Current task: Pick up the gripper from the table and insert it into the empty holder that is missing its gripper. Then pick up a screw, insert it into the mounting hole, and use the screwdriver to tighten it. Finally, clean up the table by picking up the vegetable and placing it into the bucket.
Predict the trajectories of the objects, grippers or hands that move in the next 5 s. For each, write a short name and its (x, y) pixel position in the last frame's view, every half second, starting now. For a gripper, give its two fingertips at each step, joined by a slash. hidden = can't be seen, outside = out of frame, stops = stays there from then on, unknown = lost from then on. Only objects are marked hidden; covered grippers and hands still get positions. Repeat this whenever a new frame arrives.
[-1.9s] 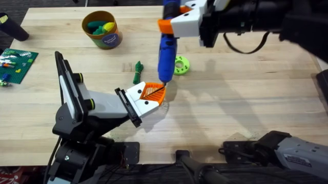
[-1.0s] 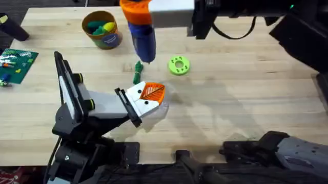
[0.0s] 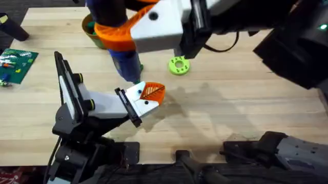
blue electric screwdriver: (117, 32) (120, 34) (123, 36) (126, 35) (125, 36) (123, 31) (126, 35) (128, 38) (128, 40) stops
robot's right gripper: (94, 10)/(94, 7) (102, 21)/(102, 19) (105, 24)/(105, 22) (111, 23)/(111, 21) (111, 28)/(111, 26) (106, 18)/(107, 16) (108, 25)/(108, 23) (112, 28)/(112, 26) (113, 31)/(113, 29) stops

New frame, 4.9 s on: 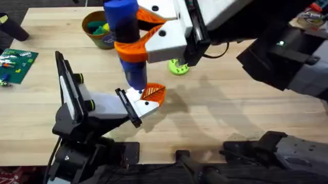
blue electric screwdriver: (128, 41) (127, 42) (127, 42) (127, 43) (127, 43) (126, 43) (125, 45) (125, 45) (125, 45) (124, 42) (133, 31)
robot's right gripper: (112, 32)/(112, 30) (114, 34)/(113, 33) (112, 33)/(112, 31) (112, 35)/(112, 33) (112, 35)/(112, 34) (112, 35)/(112, 34) (110, 39)/(110, 37) (110, 39)/(110, 38) (111, 41)/(110, 39) (106, 31)/(106, 29) (108, 21)/(107, 20)

